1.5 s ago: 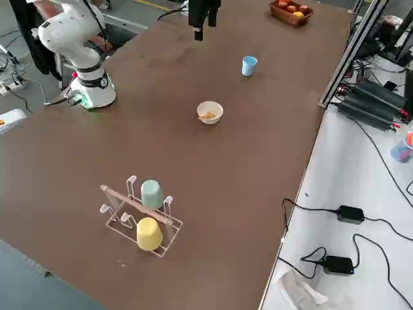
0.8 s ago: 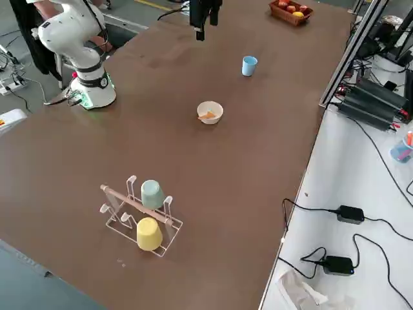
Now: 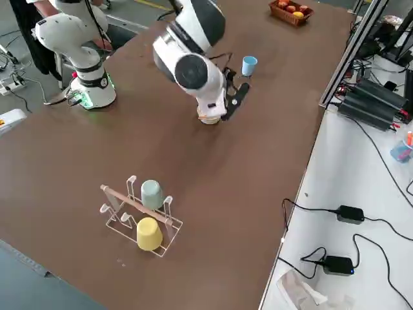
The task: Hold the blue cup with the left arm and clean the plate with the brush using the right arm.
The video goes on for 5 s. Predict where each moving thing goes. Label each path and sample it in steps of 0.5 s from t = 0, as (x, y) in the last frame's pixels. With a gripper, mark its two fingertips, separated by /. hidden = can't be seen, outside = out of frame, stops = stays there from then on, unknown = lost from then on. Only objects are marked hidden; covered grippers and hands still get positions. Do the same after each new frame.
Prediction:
robot's left gripper: outside outside (286, 4)/(297, 14) (276, 22)/(289, 29) (266, 31)/(279, 39) (258, 40)/(270, 47) (250, 47)/(263, 54) (252, 52)/(265, 58) (249, 56)/(262, 62) (247, 57)/(260, 63) (246, 58)/(259, 64)
robot's right gripper: (216, 102)/(230, 81) (219, 110)/(230, 89) (209, 119)/(217, 99) (200, 125)/(205, 106) (198, 130)/(201, 112) (196, 129)/(199, 112) (198, 125)/(201, 108) (199, 123)/(202, 108) (199, 121)/(201, 110) stops

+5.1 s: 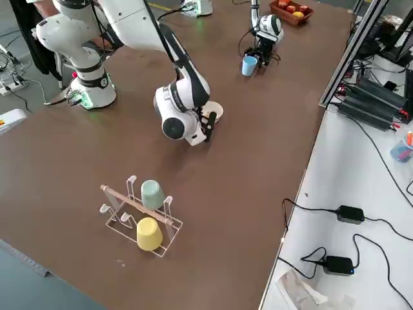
orange brush: (207, 116) (207, 116) (207, 116) (207, 116) (207, 116) (207, 116) (207, 115) (207, 113) (211, 105) (221, 88) (231, 71)
robot's right gripper: (199, 120)/(201, 112) (200, 120)/(202, 112) (200, 119)/(202, 113) (201, 118)/(202, 113) (201, 118)/(202, 114) (201, 117)/(202, 115) (201, 116)/(202, 115) (202, 113)/(202, 112) (207, 101)/(208, 100) (213, 81)/(213, 80) (224, 63)/(225, 62)

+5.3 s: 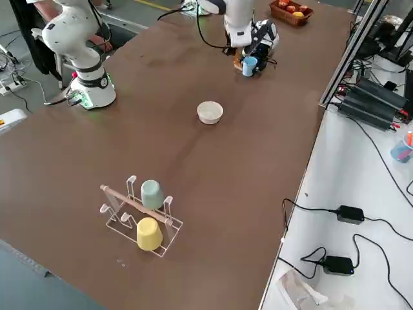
orange brush: (237, 61) (245, 49) (248, 45) (249, 46) (250, 52) (250, 54) (249, 56) (248, 57) (249, 58) stops
robot's right gripper: (233, 53)/(234, 52) (243, 38)/(243, 37) (242, 35)/(243, 35) (246, 36)/(246, 36) (248, 42)/(248, 42) (247, 44)/(248, 44) (246, 47)/(247, 46) (245, 48)/(246, 48) (245, 48)/(245, 48) (246, 47)/(246, 47) (249, 51)/(250, 51)

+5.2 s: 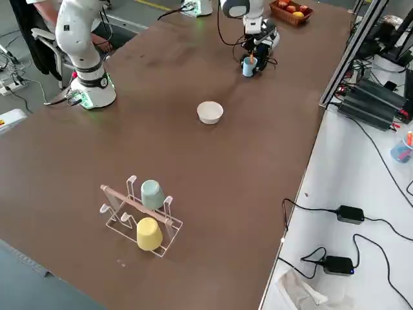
orange brush: (252, 60) (250, 59) (249, 59) (248, 58) (250, 59) (252, 60) (251, 59) (251, 58) (250, 52) (249, 45) (242, 55)
robot's right gripper: (251, 53)/(251, 53) (251, 57)/(252, 57) (249, 56)/(250, 56) (245, 51)/(246, 50) (249, 50)/(250, 50) (253, 53)/(254, 53) (255, 57)/(256, 57) (254, 54)/(255, 53) (253, 40)/(254, 40) (253, 35)/(254, 34) (249, 46)/(250, 45)

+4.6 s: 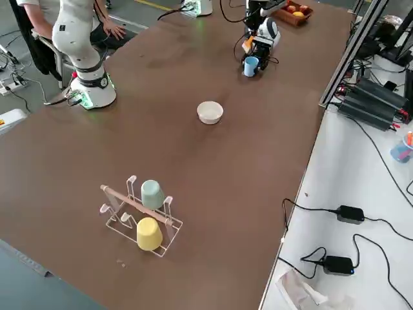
orange brush: (248, 43) (240, 58) (239, 75) (234, 88) (230, 95) hidden hidden hidden hidden hidden hidden
robot's left gripper: (245, 66)/(256, 70) (244, 65)/(258, 69) (244, 64)/(258, 69) (245, 62)/(259, 67) (246, 62)/(260, 67) (247, 61)/(261, 65) (251, 55)/(265, 59) (258, 39)/(272, 44) (269, 23)/(283, 28) (279, 4)/(292, 11) outside/(296, 3)
robot's right gripper: (253, 35)/(254, 35) (248, 50)/(248, 49) (246, 67)/(246, 66) (243, 87)/(244, 86) (232, 92)/(233, 92) (225, 94)/(225, 93) (218, 96)/(219, 95) (216, 102)/(217, 101) (212, 105)/(213, 104) (212, 105)/(212, 104) (211, 108)/(211, 107)

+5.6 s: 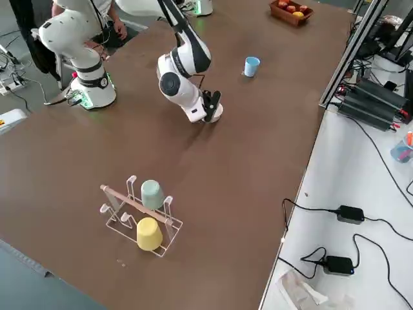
robot's right gripper: (209, 110)/(210, 109) (209, 111)/(209, 109) (207, 115)/(209, 109) (205, 119)/(208, 110) (206, 120)/(213, 103) (213, 109)/(222, 90) (206, 85)/(218, 66) (199, 72)/(211, 54) (196, 59)/(208, 42) (196, 37)/(210, 21) (196, 35)/(210, 21)

